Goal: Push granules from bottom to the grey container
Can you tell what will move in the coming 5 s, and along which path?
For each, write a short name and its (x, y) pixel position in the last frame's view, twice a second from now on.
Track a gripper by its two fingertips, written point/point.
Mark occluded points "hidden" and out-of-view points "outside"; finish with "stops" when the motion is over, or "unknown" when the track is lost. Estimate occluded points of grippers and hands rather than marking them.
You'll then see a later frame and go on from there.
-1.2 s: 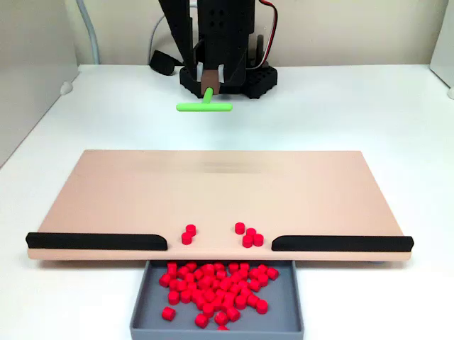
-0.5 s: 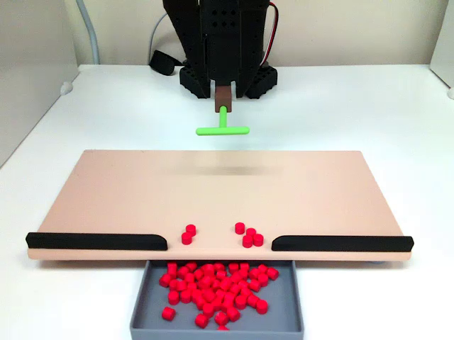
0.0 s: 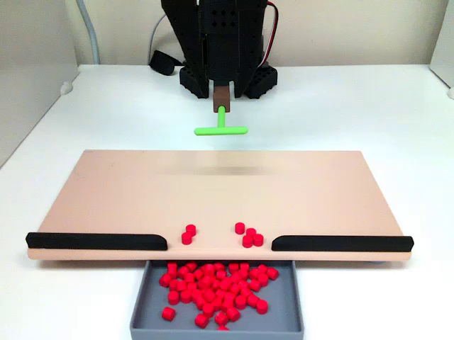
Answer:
green T-shaped pusher with brown handle: (221, 114) (219, 114) (218, 117) (221, 127) (225, 137) (233, 158) (238, 181) (237, 192) (236, 200) (233, 210) (230, 220)
red cylindrical granule: (240, 228) (240, 228) (240, 228) (240, 228) (240, 228) (240, 228) (240, 228) (240, 229) (240, 229) (242, 249) (244, 268)
red cylindrical granule: (251, 233) (251, 233) (251, 233) (251, 233) (251, 233) (251, 233) (251, 233) (251, 233) (251, 233) (259, 251) (266, 268)
red cylindrical granule: (248, 242) (248, 242) (248, 242) (248, 242) (248, 242) (248, 242) (248, 242) (248, 242) (248, 242) (249, 261) (251, 281)
black robot gripper: (210, 93)/(233, 93) (208, 93)/(231, 93) (207, 96)/(230, 96) (211, 106)/(234, 106) (215, 115)/(238, 115) (222, 135)/(246, 136) (226, 157)/(249, 157) (224, 167)/(248, 167) (222, 174)/(247, 174) (221, 182)/(246, 183) (220, 191)/(245, 192)

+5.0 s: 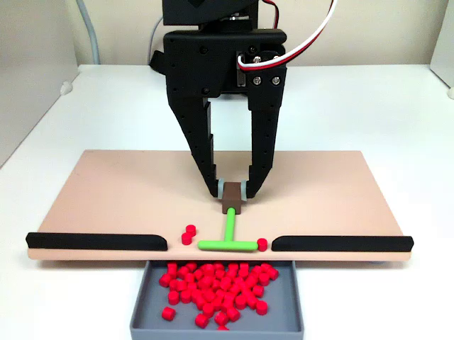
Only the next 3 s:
green T-shaped pusher with brown handle: (230, 220) (231, 226) (220, 232) (214, 142) (220, 108) (216, 103) (216, 103)
black robot gripper: (220, 191)/(245, 192) (221, 196)/(246, 197) (210, 200)/(237, 202) (203, 116)/(231, 117) (207, 88)/(231, 88) (204, 83)/(228, 83) (204, 83)/(228, 84)

